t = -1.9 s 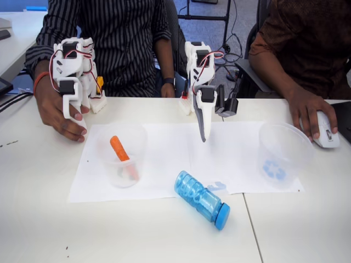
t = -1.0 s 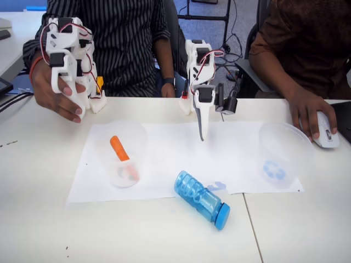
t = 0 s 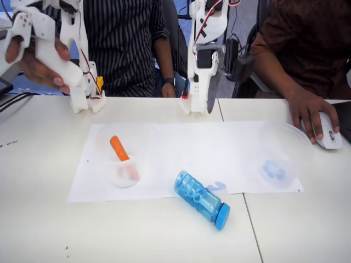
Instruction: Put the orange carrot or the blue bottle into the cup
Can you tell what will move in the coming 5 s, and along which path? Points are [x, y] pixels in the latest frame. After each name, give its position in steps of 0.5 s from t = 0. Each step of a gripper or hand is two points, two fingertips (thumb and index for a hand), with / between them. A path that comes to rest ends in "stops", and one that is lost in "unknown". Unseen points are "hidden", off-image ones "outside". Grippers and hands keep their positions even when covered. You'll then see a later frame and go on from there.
robot gripper: [202, 114]/[210, 113] [189, 124]/[204, 123] [180, 145]/[198, 137] [180, 168]/[197, 153] [179, 186]/[196, 166] [178, 197]/[196, 176] [178, 203]/[195, 182] [171, 207]/[191, 186] [168, 209]/[188, 187] [174, 211]/[194, 187] [178, 212]/[197, 187]
hand on the left: [67, 58]/[9, 60] [57, 75]/[5, 73] [48, 93]/[3, 92] [44, 109]/[1, 108] [41, 126]/[0, 124] [39, 138]/[0, 137] [37, 145]/[0, 145] [37, 152]/[0, 155] [41, 155]/[0, 167] [43, 154]/[0, 171] [44, 155]/[1, 173]

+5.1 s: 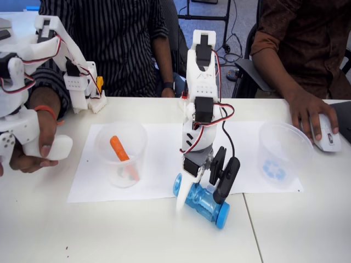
blue plastic bottle: [201, 201] [201, 201] [204, 197] [205, 197] [212, 169] [248, 116] [279, 95] [287, 99] [283, 106] [284, 110] [286, 112]
robot gripper: [178, 213]/[197, 187] [181, 210]/[197, 187] [185, 205]/[196, 188] [186, 205]/[196, 188] [192, 181]/[201, 168] [231, 133]/[231, 125] [270, 114]/[260, 109] [282, 118]/[267, 112] [278, 125]/[264, 117] [280, 130]/[265, 120] [284, 131]/[268, 121]
hand on the left: [44, 156]/[1, 174] [43, 155]/[11, 172] [43, 152]/[21, 167] [38, 123]/[13, 135] [35, 73]/[8, 75] [76, 34]/[57, 27] [104, 35]/[95, 32] [117, 49]/[113, 53] [119, 57]/[116, 66] [122, 65]/[121, 78] [125, 72]/[127, 81]

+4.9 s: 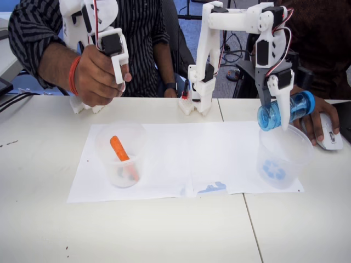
blue plastic bottle: [286, 111] [282, 116] [281, 121] [279, 126] [285, 140] [288, 146] stops
robot gripper: [285, 130]/[269, 120] [280, 135]/[264, 124] [277, 141]/[263, 129] [275, 146]/[261, 134] [277, 148]/[260, 136] [279, 148]/[260, 136] [285, 128]/[265, 122] [285, 102]/[268, 102] [269, 73]/[261, 75] [224, 50]/[221, 53] [201, 107]/[200, 110]
hand on the left: [126, 70]/[128, 79] [123, 78]/[124, 90] [123, 74]/[124, 88] [123, 71]/[124, 86] [124, 67]/[124, 85] [122, 63]/[121, 80] [116, 45]/[113, 45] [109, 25]/[104, 12] [97, 11]/[90, 4] [75, 28]/[63, 17] [72, 84]/[62, 77]
hand on the right: [331, 118]/[336, 133] [331, 118]/[337, 133] outside outside outside outside outside [333, 119]/[338, 138] [333, 119]/[338, 138] [344, 109]/[348, 123] [335, 117]/[339, 133]

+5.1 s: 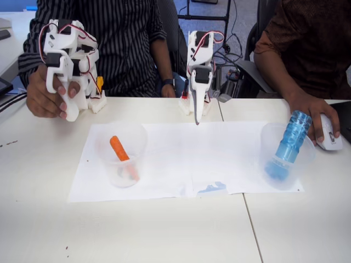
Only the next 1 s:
robot gripper: [198, 122]/[197, 125] [200, 141]/[198, 143] [201, 141]/[200, 143]
hand on the left: [72, 96]/[63, 91] [81, 115]/[72, 116] [84, 111]/[68, 112]

